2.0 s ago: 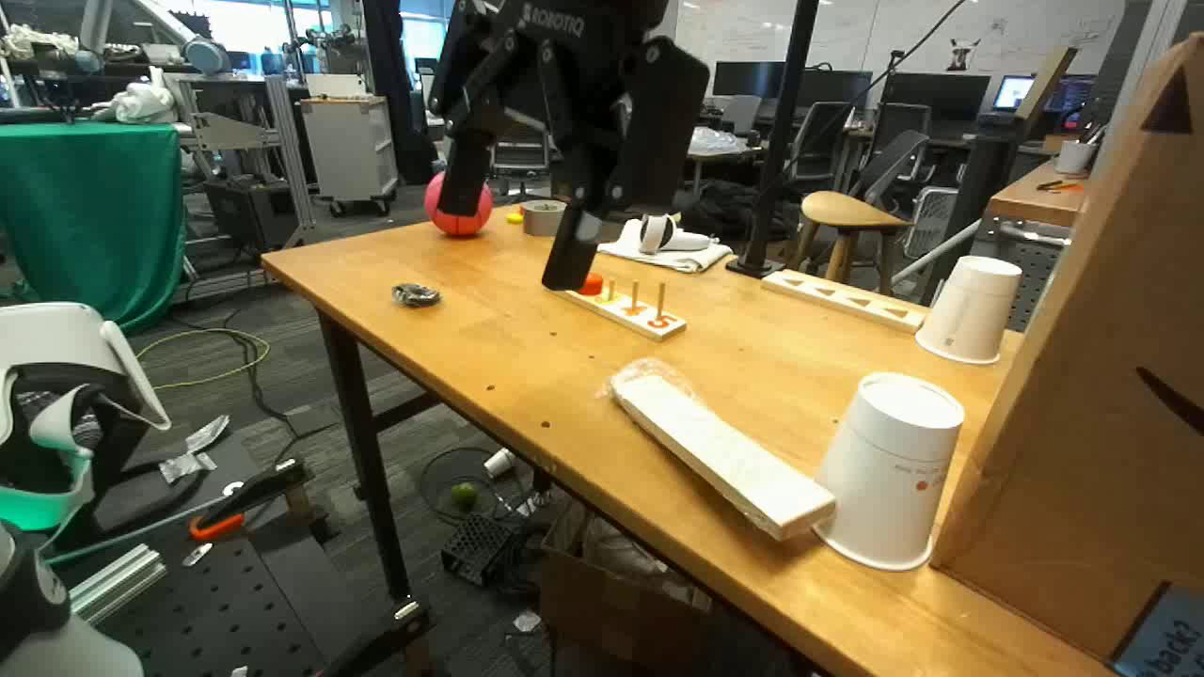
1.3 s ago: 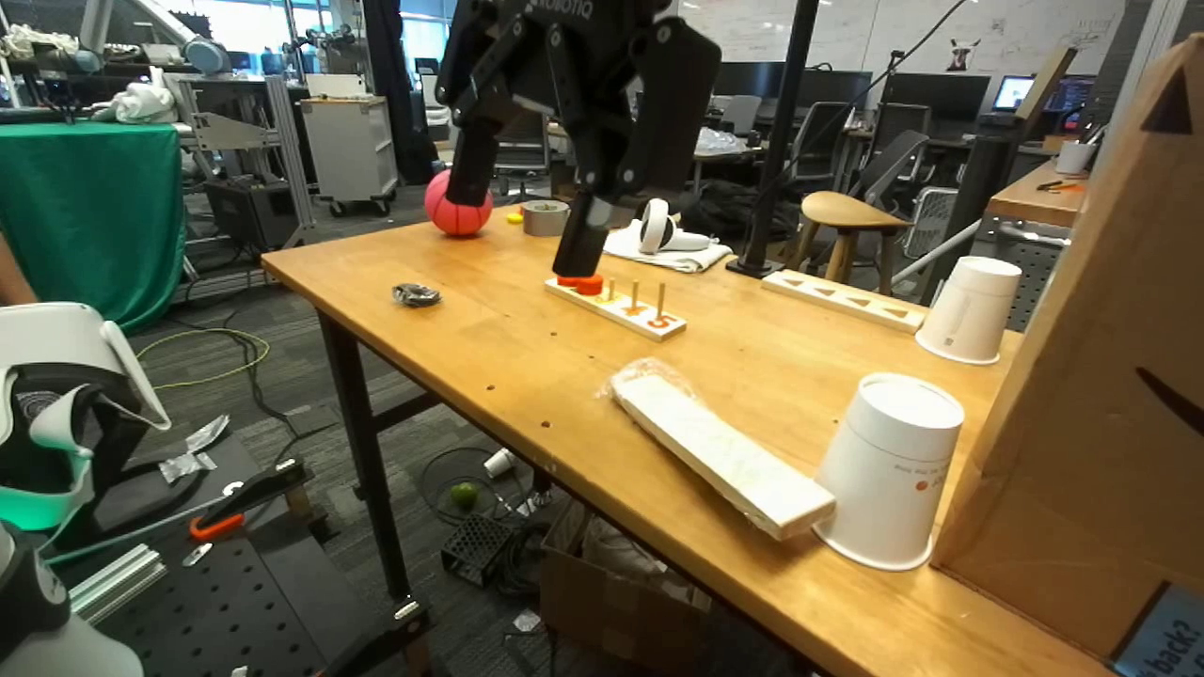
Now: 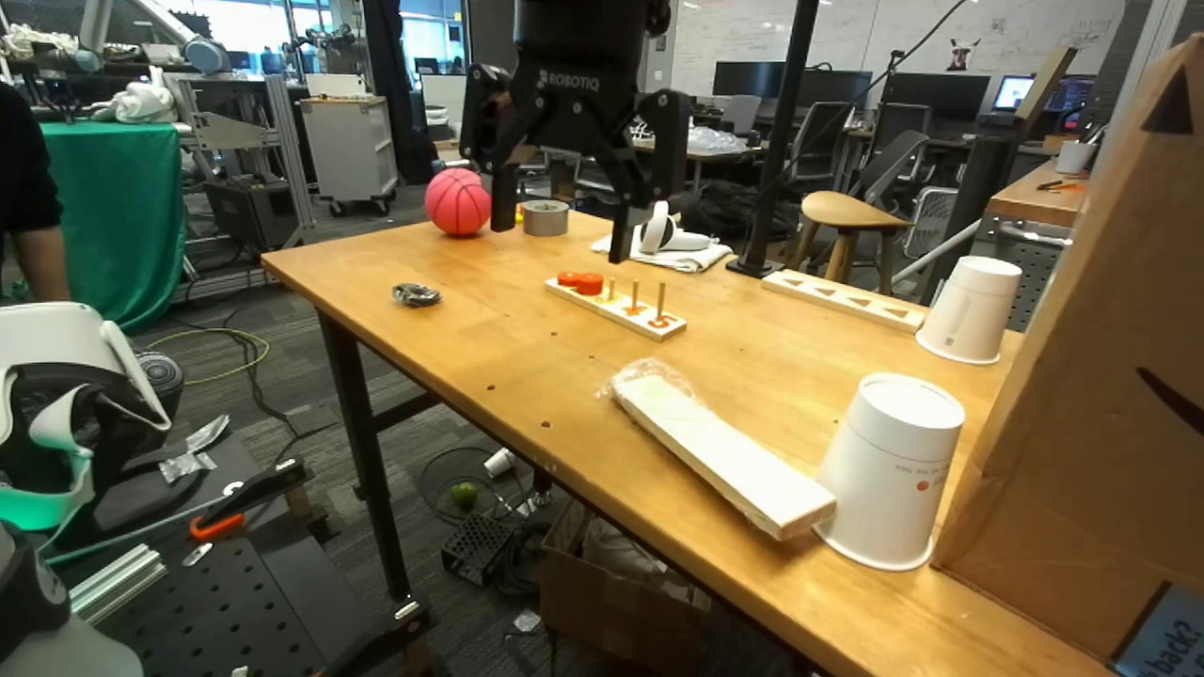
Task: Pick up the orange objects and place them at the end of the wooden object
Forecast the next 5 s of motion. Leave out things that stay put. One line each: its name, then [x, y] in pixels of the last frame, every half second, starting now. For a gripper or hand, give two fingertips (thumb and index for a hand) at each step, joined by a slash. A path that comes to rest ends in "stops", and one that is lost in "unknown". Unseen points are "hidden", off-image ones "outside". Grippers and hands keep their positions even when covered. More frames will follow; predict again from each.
human hand on the left: outside [34, 193]/[47, 206] [85, 194]/[97, 202] [89, 195]/[105, 204] [23, 167]/[41, 173] outside outside outside outside outside outside
gripper: [616, 264]/[507, 236] [635, 237]/[542, 238] [655, 220]/[585, 236] [626, 222]/[576, 244] [599, 231]/[560, 254] [598, 233]/[559, 256] [588, 239]/[556, 262] [601, 250]/[574, 270] [610, 260]/[586, 278] stops

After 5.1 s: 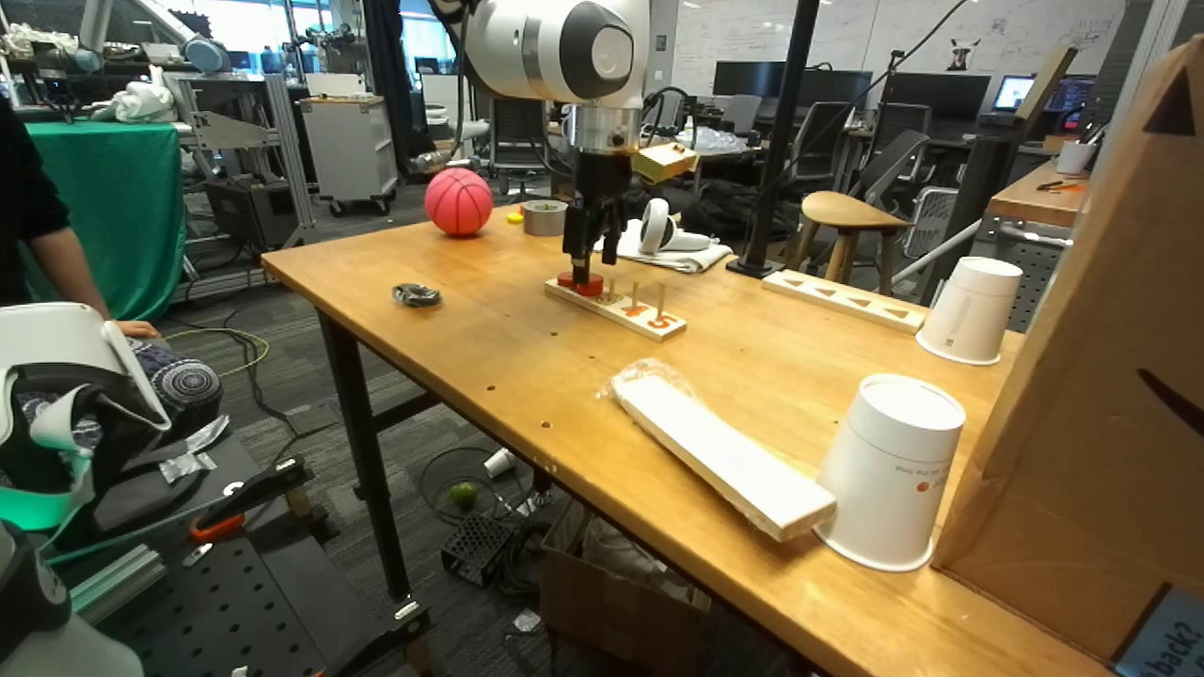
thick orange ring: [589, 284] [589, 284] [589, 284] [587, 284] [585, 284] [601, 265] [638, 251] [665, 256] [672, 265] [672, 270] [669, 274]
gripper: [608, 265]/[582, 283] [598, 269]/[571, 287] [599, 271]/[572, 290] [590, 285]/[576, 294] [586, 284]/[574, 293] [598, 266]/[587, 275] [639, 248]/[627, 258] [671, 258]/[658, 268] [676, 268]/[661, 277] stops

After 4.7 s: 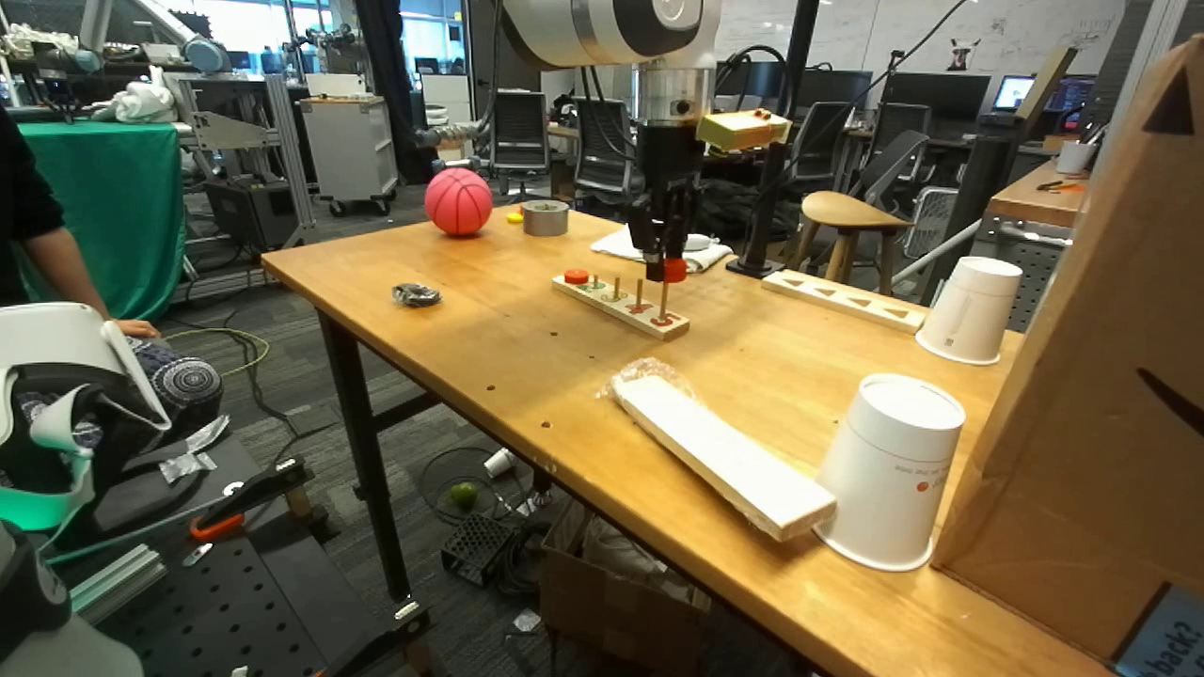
thick orange ring: [672, 271] [667, 276] [663, 281] [657, 286] [651, 304] [649, 314] stops
gripper: [673, 273]/[656, 282] [673, 275]/[656, 283] [670, 276]/[653, 284] [657, 292]/[639, 299] [657, 284]/[629, 298] [610, 227]/[579, 249] [558, 236]/[531, 257] [571, 247]/[546, 268] [583, 260]/[557, 280] [587, 264]/[562, 282] [582, 274]/[570, 283]

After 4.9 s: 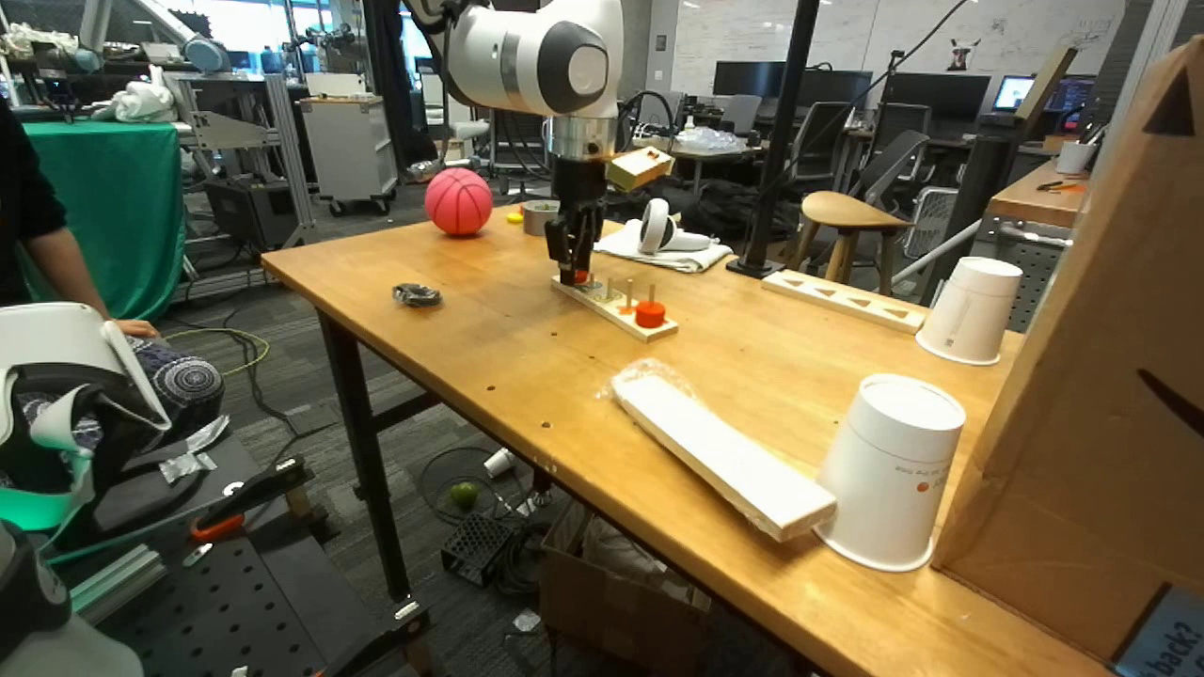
thick orange ring: [649, 314] [657, 318] [665, 323] stops
thin orange ring: [576, 276] [594, 268] [613, 259] [659, 253] [687, 263] [679, 271] [676, 280] stops
wooden peg board: [613, 307] [622, 308] [631, 310] stops
gripper: [582, 274]/[568, 284] [584, 275]/[572, 284] [614, 261]/[603, 271] [666, 254]/[652, 263] [696, 264]/[679, 274] [688, 274]/[667, 282] [687, 287]/[665, 295] stops

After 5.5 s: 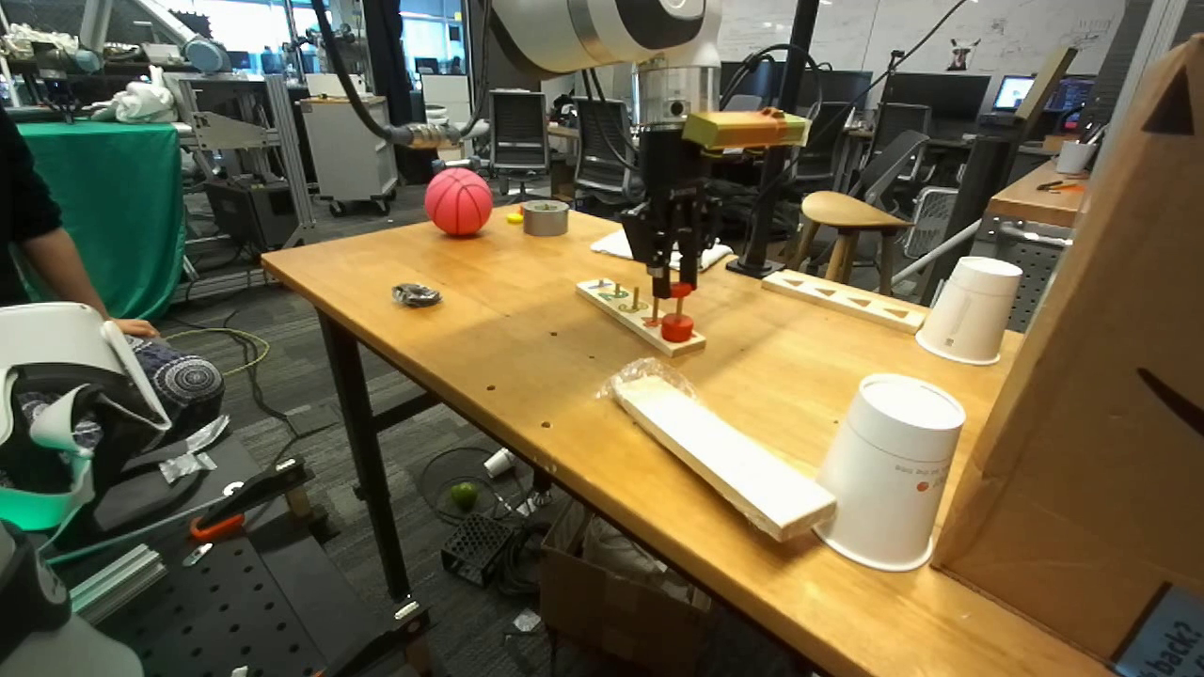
thick orange ring: [677, 329] [677, 329] [677, 329] [677, 329] [677, 329] [677, 329] [669, 328] [660, 327] stops
thin orange ring: [679, 290] [682, 290] [685, 290] [685, 290] [685, 290] [687, 290] [677, 291] [667, 293] [658, 296] [658, 303] [658, 308]
gripper: [687, 292]/[664, 299] [691, 292]/[668, 300] [694, 292]/[671, 300] [694, 293]/[670, 300] [694, 292]/[671, 300] [696, 291]/[673, 300] [699, 293]/[675, 301] [683, 298]/[659, 306] [668, 297]/[644, 304] [687, 276]/[644, 295] [648, 257]/[603, 281]

